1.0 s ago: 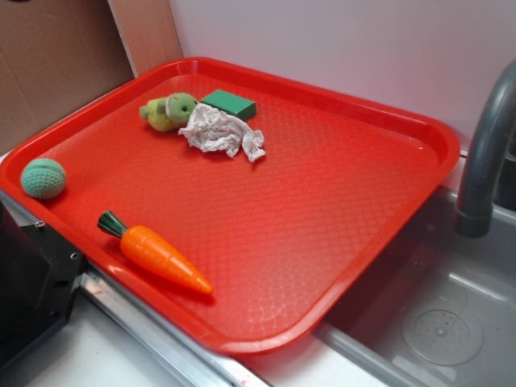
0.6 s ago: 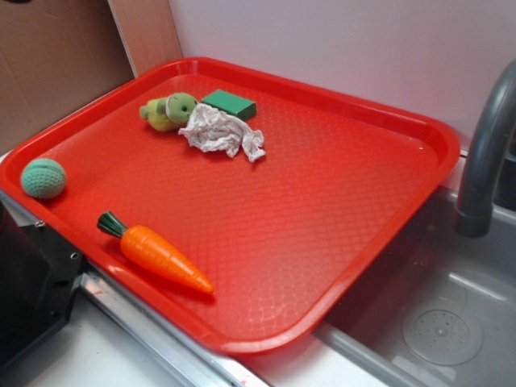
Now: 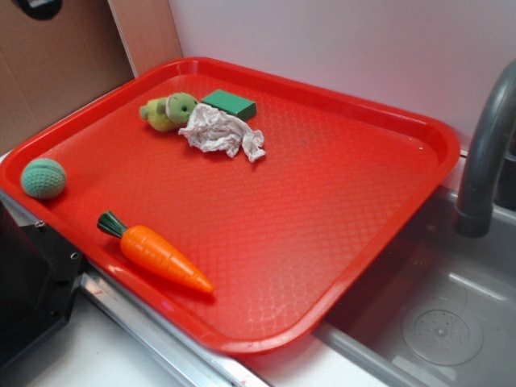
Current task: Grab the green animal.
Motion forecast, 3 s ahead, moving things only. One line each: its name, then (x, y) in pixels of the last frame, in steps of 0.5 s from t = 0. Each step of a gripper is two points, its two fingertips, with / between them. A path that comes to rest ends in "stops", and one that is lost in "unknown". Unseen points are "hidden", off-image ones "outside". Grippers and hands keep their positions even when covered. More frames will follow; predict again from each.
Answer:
green plush turtle: (169, 112) (169, 112) (169, 112) (169, 112) (170, 111) (169, 106) (164, 96)
robot's right gripper: outside/(51, 13) (77, 9)/(82, 41) (129, 32)/(123, 70) (162, 81)/(151, 113) (184, 105)/(168, 136) (178, 113)/(168, 134) (161, 88)/(159, 108)

